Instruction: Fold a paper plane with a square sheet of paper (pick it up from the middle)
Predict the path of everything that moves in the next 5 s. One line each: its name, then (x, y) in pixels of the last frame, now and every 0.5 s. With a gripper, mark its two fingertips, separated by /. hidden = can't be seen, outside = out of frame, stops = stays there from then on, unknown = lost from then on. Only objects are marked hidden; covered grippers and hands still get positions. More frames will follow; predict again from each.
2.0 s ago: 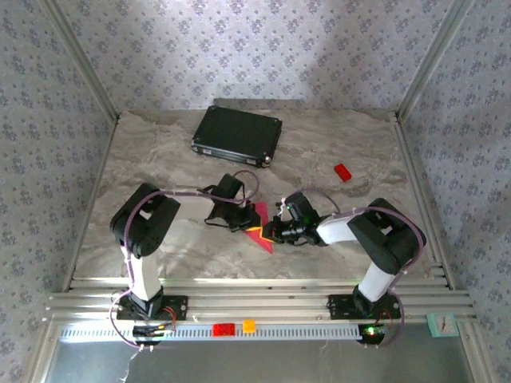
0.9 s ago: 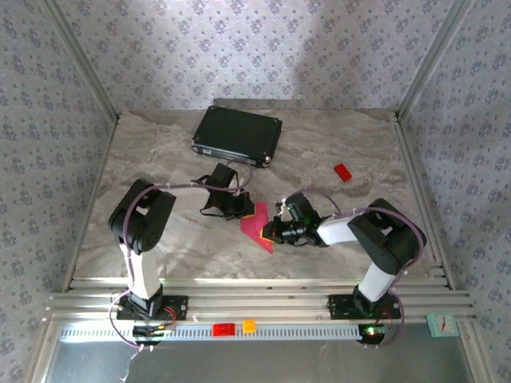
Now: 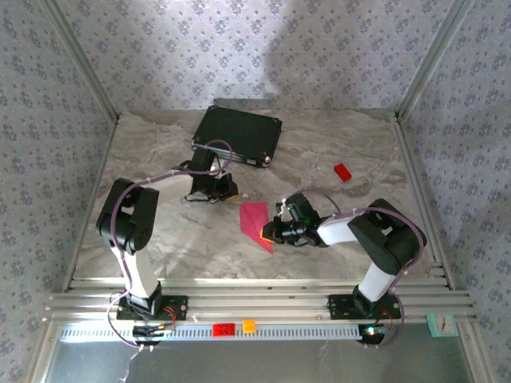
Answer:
robot's left gripper: (238, 195)/(238, 194) (253, 212)/(253, 212) stops
robot's right gripper: (263, 236)/(263, 237) (263, 236)/(263, 236) (260, 229)/(260, 229) (260, 235)/(261, 235) (267, 245)/(268, 245) (256, 223)/(257, 224) (270, 245)/(272, 245) (256, 225)/(257, 226) (269, 252)/(270, 252) (279, 253)/(286, 256) (271, 250)/(280, 256)

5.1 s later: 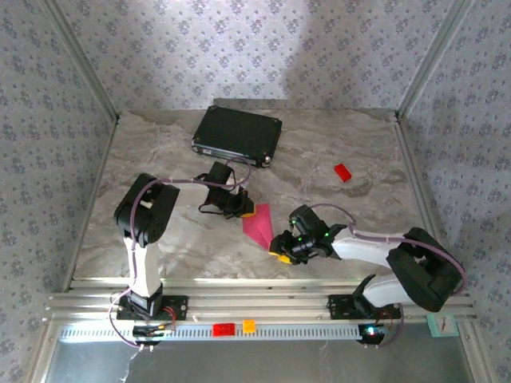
pink folded paper: (259, 225) (259, 225) (259, 225) (260, 225) (261, 223) (262, 217) (267, 215) (268, 216) (270, 216) (280, 215) (285, 216)
robot's left gripper: (254, 213)/(254, 213) (254, 213)/(255, 213) (255, 213)/(255, 213) (255, 212)/(255, 212) (254, 212)/(255, 211) (247, 203)/(253, 199) (231, 206)/(238, 202) (228, 210)/(235, 206) (222, 215)/(230, 211) (203, 217)/(213, 212) (182, 225)/(195, 216)
robot's right gripper: (271, 252)/(279, 257) (270, 252)/(276, 256) (268, 246)/(275, 251) (267, 238)/(271, 242) (270, 239)/(271, 239) (270, 235)/(271, 235) (276, 233)/(277, 233) (264, 244)/(265, 244) (272, 239)/(273, 239) (288, 243)/(288, 243) (294, 238)/(295, 238)

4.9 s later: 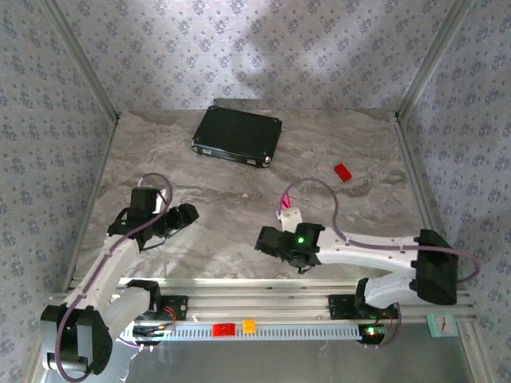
pink folded paper: (287, 215) (276, 220) (267, 224) (264, 224) (264, 224) (264, 224) (261, 224) (258, 223) stops
robot's left gripper: (183, 223)/(196, 214) (173, 224)/(186, 212) (170, 222)/(184, 209) (176, 220)/(190, 208) (183, 222)/(197, 210) (185, 224)/(198, 212) (188, 222)/(200, 210) (194, 213)/(204, 202) (206, 206)/(212, 200) (231, 208)/(232, 207) (247, 212)/(248, 212)
robot's right gripper: (296, 239)/(297, 238) (284, 240)/(284, 240) (255, 246)/(264, 240) (270, 231)/(282, 230) (295, 238)/(302, 240) (290, 226)/(296, 228) (268, 225)/(270, 225) (260, 232)/(261, 233) (251, 228)/(253, 229) (273, 200)/(281, 206) (276, 212)/(283, 218)

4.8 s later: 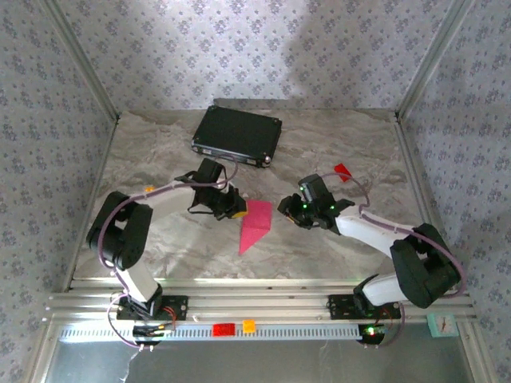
robot's left gripper: (246, 212)/(246, 212) (247, 216)/(247, 216) (245, 219)/(245, 219) (245, 219)/(245, 219) (245, 219)/(245, 219) (245, 219)/(245, 219) (245, 219)/(245, 219) (244, 219)/(245, 219) (241, 212)/(245, 210) (243, 219)/(249, 219) (247, 233)/(257, 241)
robot's right gripper: (280, 209)/(287, 214) (272, 216)/(280, 223) (263, 220)/(272, 227) (263, 222)/(272, 229) (260, 222)/(268, 227) (258, 211)/(265, 217) (258, 207)/(263, 210) (258, 210)/(260, 211) (265, 208)/(265, 209) (272, 207)/(272, 208) (272, 207)/(273, 208)

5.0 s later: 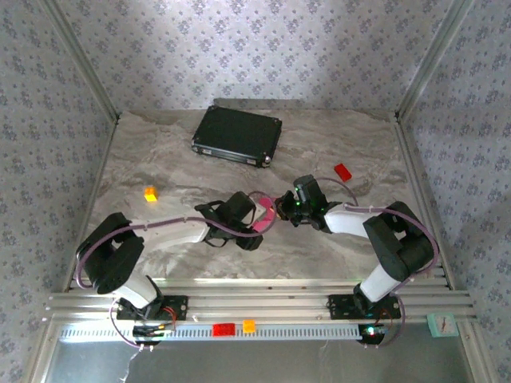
robot's left gripper: (247, 233)/(257, 240) (246, 229)/(255, 240) (248, 232)/(253, 239) (247, 232)/(251, 237) (248, 234)/(250, 236) (251, 238)/(251, 239) (251, 239)/(252, 239) (258, 238)/(259, 238) stops
robot's right gripper: (272, 207)/(273, 208) (272, 208)/(272, 209) (273, 209)/(273, 209) (273, 209)/(273, 209) (273, 209)/(273, 210) (289, 202)/(294, 208) (306, 217)/(312, 223) (301, 215)/(306, 219) (285, 213)/(288, 215) (267, 215)/(268, 215) (267, 215)/(267, 216)

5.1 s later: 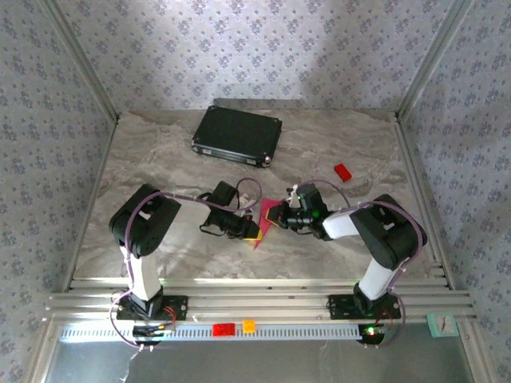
robot's left gripper: (260, 237)/(260, 237) (260, 237)/(260, 237) (260, 237)/(260, 237) (257, 237)/(259, 237) (255, 241)/(257, 240) (248, 232)/(251, 231) (262, 226)/(262, 225) (263, 231)/(263, 231) (262, 234)/(262, 234) (260, 242)/(260, 242) (258, 249)/(258, 249)

